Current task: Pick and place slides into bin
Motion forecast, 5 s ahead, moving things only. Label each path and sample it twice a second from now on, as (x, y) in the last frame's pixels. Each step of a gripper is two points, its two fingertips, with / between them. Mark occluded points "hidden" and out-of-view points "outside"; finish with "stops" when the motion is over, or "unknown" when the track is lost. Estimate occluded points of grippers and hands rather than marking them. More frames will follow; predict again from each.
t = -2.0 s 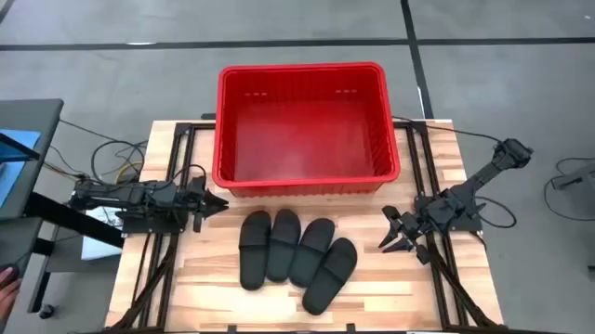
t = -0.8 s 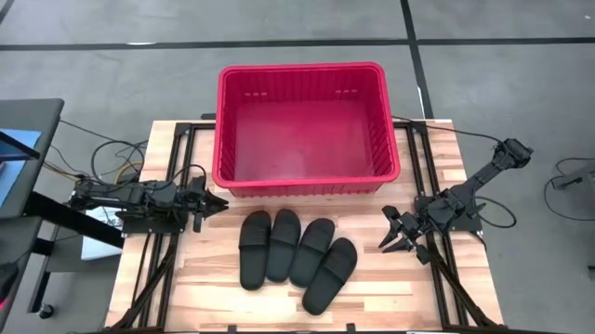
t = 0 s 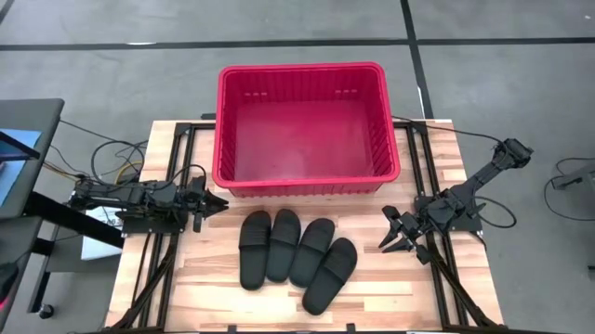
robot's left gripper: (229, 204)/(229, 207) (229, 204)/(229, 207) (229, 204)/(229, 207) (229, 197)/(229, 201) (229, 207)/(228, 211) (228, 255)/(227, 259) (225, 275)/(223, 279) (233, 290)/(231, 295) (241, 295)/(239, 300) (253, 290)/(248, 301) (250, 279)/(247, 291)

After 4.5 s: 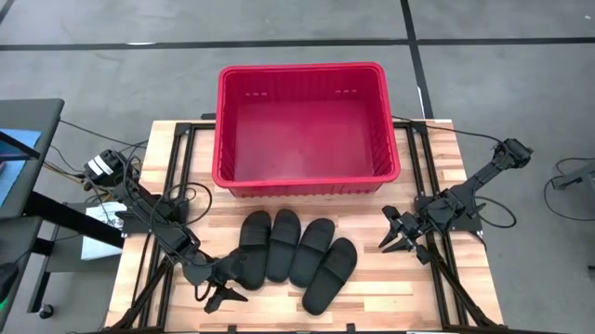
robot's left gripper: (253, 290)/(248, 301) (250, 279)/(247, 291) (250, 286)/(247, 298) (255, 292)/(251, 304) (257, 290)/(253, 301) (253, 284)/(250, 295) (250, 281)/(247, 292) (251, 282)/(248, 293) (253, 279)/(252, 289) (254, 284)/(254, 285) (250, 292)/(250, 292)

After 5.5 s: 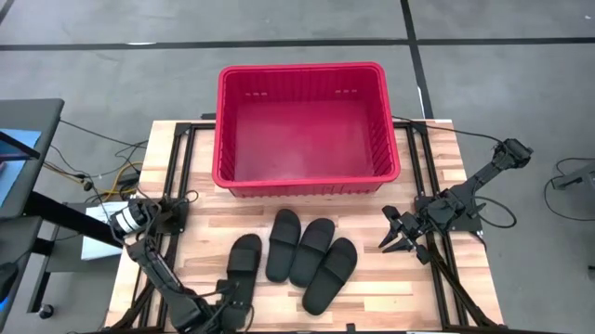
black slide sandal: (241, 276) (238, 275) (246, 263) (252, 221) (261, 163) (249, 119) (247, 107) (255, 117) (254, 129) (251, 135) (250, 139)
robot's left gripper: (235, 315)/(235, 316) (222, 319)/(222, 320) (230, 308)/(229, 308) (249, 278)/(249, 279) (267, 216)/(267, 216) (255, 152)/(255, 152) (255, 137)/(255, 137) (259, 140)/(259, 140) (256, 147)/(256, 147) (253, 153)/(253, 153) (249, 159)/(248, 161)

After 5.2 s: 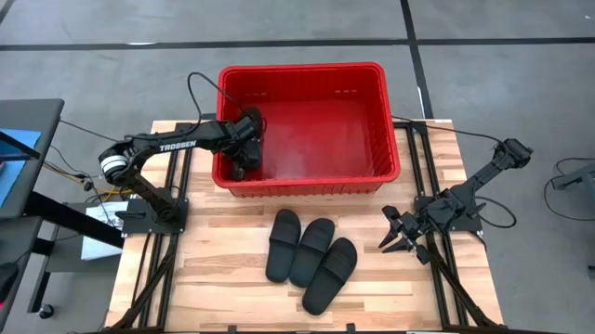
robot's left gripper: (250, 159)/(250, 163) (252, 158)/(251, 166) (250, 156)/(249, 165) (258, 137)/(257, 147) (269, 132)/(269, 144) (273, 185)/(268, 197) (273, 216)/(268, 230) (283, 243)/(280, 258) (280, 249)/(279, 264) (272, 250)/(270, 266) (248, 226)/(245, 241)
robot's right gripper: (382, 251)/(379, 248) (382, 251)/(379, 248) (382, 251)/(379, 248) (382, 251)/(379, 248) (382, 251)/(379, 248) (382, 251)/(379, 248) (378, 245)/(376, 241) (377, 244)/(375, 240) (378, 241)/(376, 238) (376, 232)/(374, 230) (370, 226)/(368, 223)

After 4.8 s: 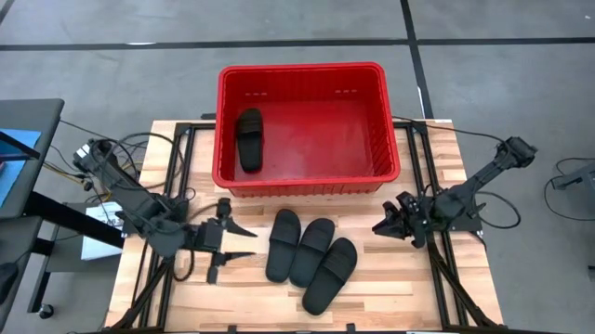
black slide sandal: (330, 276) (330, 276) (330, 276) (330, 276) (331, 276) (333, 277) (336, 279) (339, 281) (343, 264) (335, 238) (327, 211)
robot's left gripper: (258, 237)/(256, 253) (225, 219)/(220, 232) (218, 215)/(212, 228) (218, 216)/(213, 228) (219, 215)/(213, 228) (220, 216)/(214, 228) (221, 216)/(215, 227) (221, 215)/(216, 226) (221, 215)/(216, 226) (221, 214)/(215, 225) (232, 216)/(227, 230)
robot's right gripper: (374, 231)/(372, 229) (357, 232)/(356, 228) (353, 241)/(355, 238) (352, 253)/(355, 249) (347, 249)/(353, 242) (348, 248)/(349, 248) (347, 250)/(347, 249) (351, 247)/(351, 247) (352, 232)/(352, 231) (346, 205)/(346, 205) (339, 174)/(339, 173)

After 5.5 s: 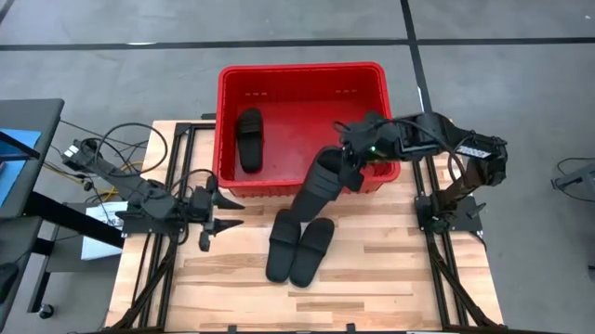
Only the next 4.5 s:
black slide sandal: (319, 184) (316, 167) (310, 168) (308, 168) (306, 168) (304, 163) (303, 162) (299, 155) (294, 146) (288, 137)
robot's left gripper: (245, 209)/(243, 221) (260, 195)/(261, 205) (272, 193)/(271, 200) (276, 201)/(274, 207) (279, 195)/(277, 200) (279, 190)/(276, 194) (276, 189)/(276, 190) (270, 183)/(270, 184) (266, 179)/(266, 179) (266, 175)/(266, 175)
robot's right gripper: (338, 152)/(339, 151) (340, 137)/(340, 137) (335, 137)/(336, 137) (334, 137)/(335, 136) (330, 138)/(330, 138) (329, 139)/(329, 138) (327, 140)/(328, 139) (326, 141)/(329, 137) (326, 144)/(330, 133) (338, 141)/(345, 128)

